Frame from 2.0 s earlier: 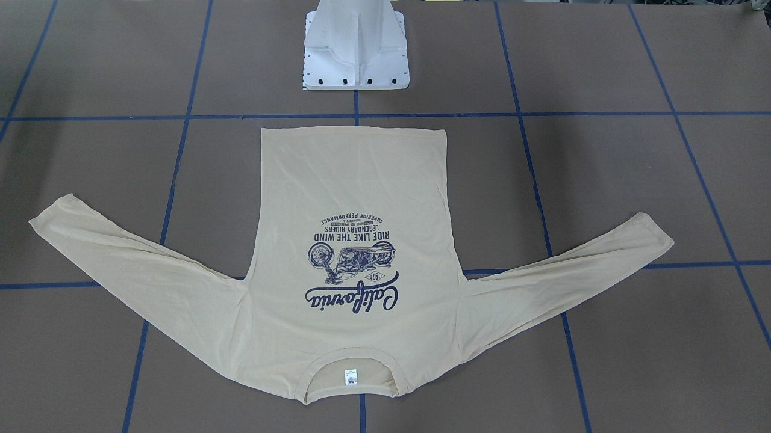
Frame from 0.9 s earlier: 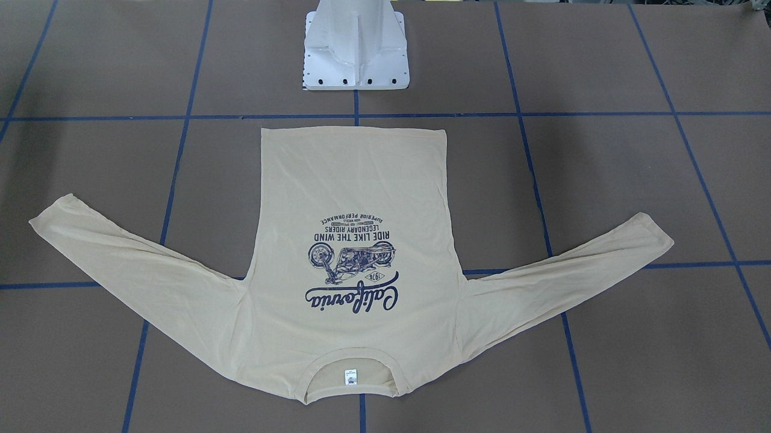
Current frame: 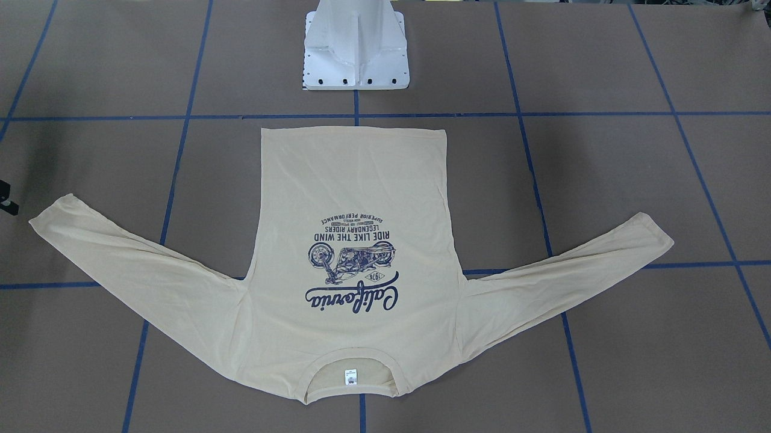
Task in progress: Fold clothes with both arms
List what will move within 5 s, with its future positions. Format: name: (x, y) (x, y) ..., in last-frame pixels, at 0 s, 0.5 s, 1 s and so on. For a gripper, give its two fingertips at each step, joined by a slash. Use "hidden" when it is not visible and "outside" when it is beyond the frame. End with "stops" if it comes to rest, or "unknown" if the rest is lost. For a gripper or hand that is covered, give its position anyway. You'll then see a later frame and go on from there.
cream long-sleeve printed shirt: (346, 272) (346, 272) (346, 272) (346, 272) (346, 272) (346, 272) (348, 272) (350, 273) (353, 273) (360, 275) (366, 276)
robot's right gripper: (15, 211)/outside (53, 218)/(8, 232) (58, 211)/(14, 223) (62, 209)/(23, 220) (60, 213)/(33, 220) (59, 214)/(49, 217) (55, 208)/(54, 208) (81, 210)/(80, 210) (141, 219)/(140, 220) (239, 244)/(238, 244) (364, 277)/(363, 277)

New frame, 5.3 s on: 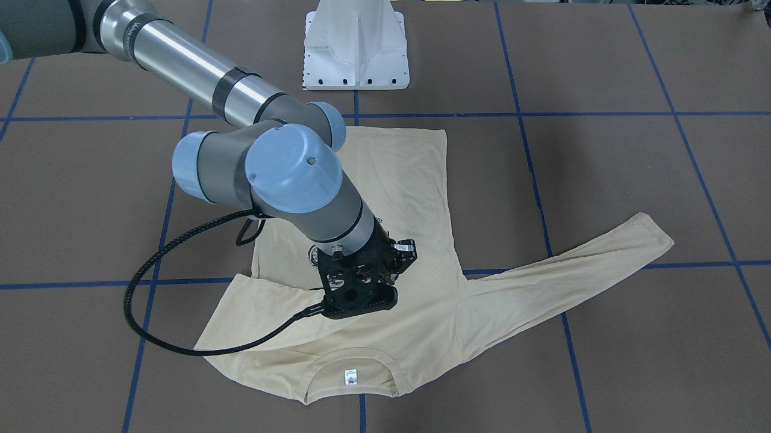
robot's left gripper: outside outside outside outside outside outside/(749, 223) (741, 232)/(698, 235) (713, 238)/(672, 243) (693, 242)/(654, 247) (683, 242)/(647, 245) (675, 240)/(643, 243)
robot's right gripper: (390, 281)/(388, 281) (401, 287)/(399, 287) (411, 287)/(409, 288) (441, 288)/(409, 294) (443, 285)/(392, 290) (369, 270)/(318, 271) (231, 243)/(175, 250) (171, 226)/(112, 236) stops

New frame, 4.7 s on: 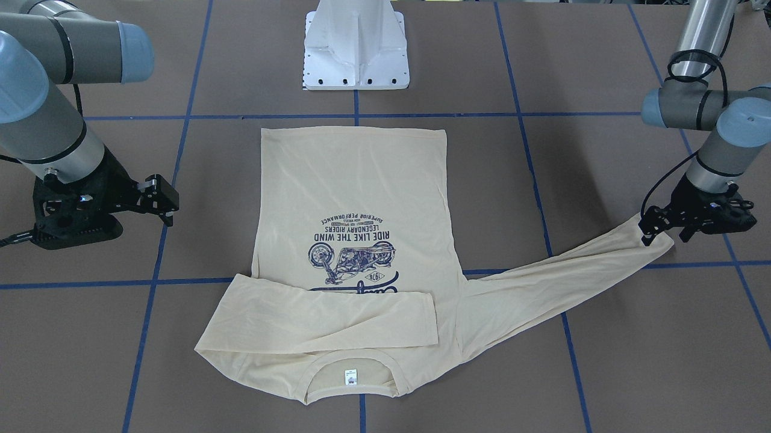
cream long-sleeve printed shirt: (373, 274) (373, 274) (373, 274) (373, 274) (373, 274) (373, 274) (373, 274) (371, 274) (367, 274) (359, 272) (352, 272)
robot's left gripper: (680, 241)/(645, 244) (672, 241)/(644, 243) (672, 238)/(647, 239) (672, 233)/(648, 235) (669, 234)/(647, 235) (657, 236)/(652, 236) (647, 232)/(647, 232) (619, 218)/(618, 218) (566, 219)/(565, 219) (467, 199)/(467, 199) (313, 215)/(312, 216)
robot's right gripper: (169, 222)/(110, 232) (169, 222)/(111, 232) (170, 222)/(111, 232) (170, 222)/(111, 232) (169, 223)/(111, 233) (167, 224)/(109, 233) (165, 224)/(106, 233) (149, 217)/(91, 225) (114, 201)/(57, 207) (76, 187)/(19, 190) (58, 184)/(1, 186)

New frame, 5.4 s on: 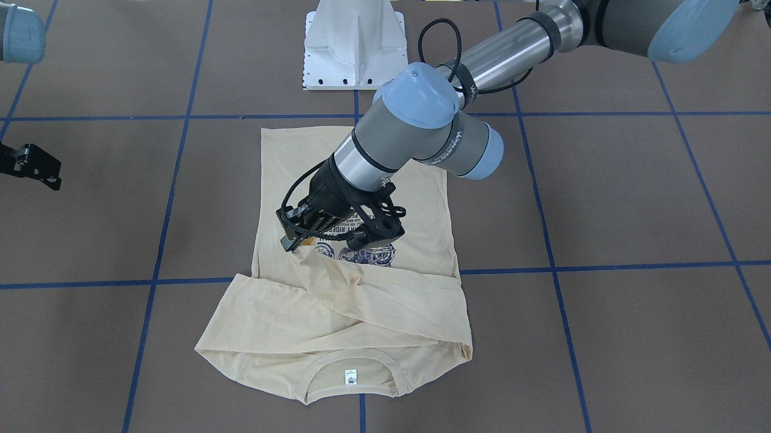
robot's left gripper: (286, 247)/(285, 248) (269, 235)/(266, 235) (283, 220)/(245, 218) (337, 224)/(297, 224) (398, 207)/(358, 206) (459, 203)/(420, 202) (471, 204)/(433, 203) stops
robot's right gripper: (57, 185)/(0, 187) (57, 190)/(1, 191) (65, 190)/(11, 192) (86, 177)/(35, 181) (150, 172)/(104, 174) (225, 148)/(183, 148) (279, 128)/(240, 130) (287, 130)/(249, 131) (284, 132)/(251, 133) stops

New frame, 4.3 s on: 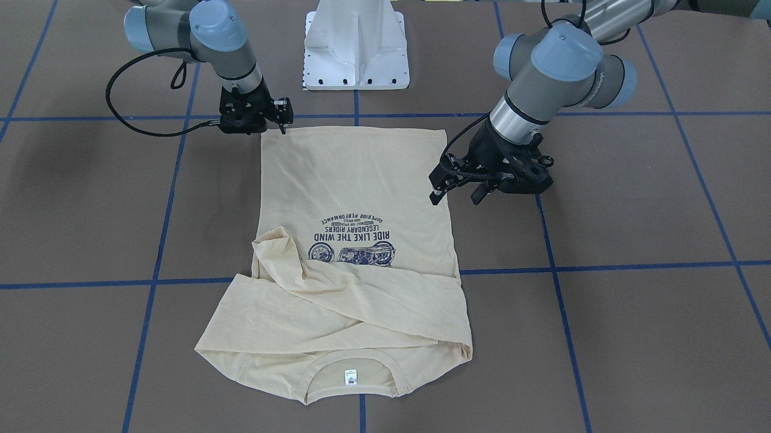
robot's left gripper: (471, 203)/(433, 203) (471, 203)/(433, 203) (472, 203)/(434, 203) (472, 203)/(434, 202) (467, 197)/(430, 198) (448, 165)/(411, 171) (449, 150)/(416, 157) (451, 146)/(421, 152) (443, 139)/(418, 144) (443, 136)/(419, 141) (442, 134)/(430, 137)
robot's right gripper: (283, 132)/(251, 133) (282, 134)/(251, 135) (279, 137)/(255, 137) (271, 134)/(269, 134) stops

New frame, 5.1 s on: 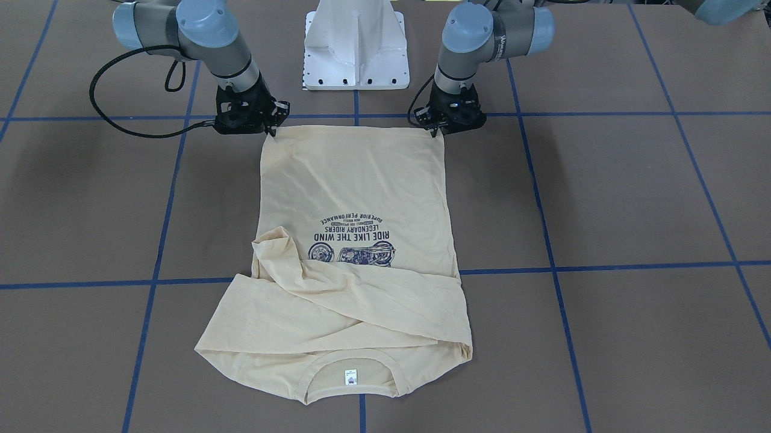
cream long-sleeve printed shirt: (347, 271) (346, 270) (346, 268) (344, 253) (341, 232) (339, 219) (339, 242) (340, 265) stops
robot's left gripper: (441, 134)/(431, 136) (437, 132)/(432, 133) (434, 127)/(433, 127) (438, 107)/(437, 107) (423, 71)/(423, 71) (427, 85)/(426, 85) (453, 156)/(452, 156) (476, 232)/(475, 232) (480, 276)/(479, 276) (466, 299)/(465, 299) (453, 294)/(452, 295)
robot's right gripper: (273, 134)/(272, 134) (272, 135)/(270, 135) (270, 134)/(269, 134) (258, 120)/(257, 120) (249, 84)/(248, 84) (247, 116)/(246, 116) (232, 181)/(230, 181) (222, 245)/(221, 245) (235, 305)/(233, 305) (241, 315)/(240, 314) (247, 311)/(245, 311)

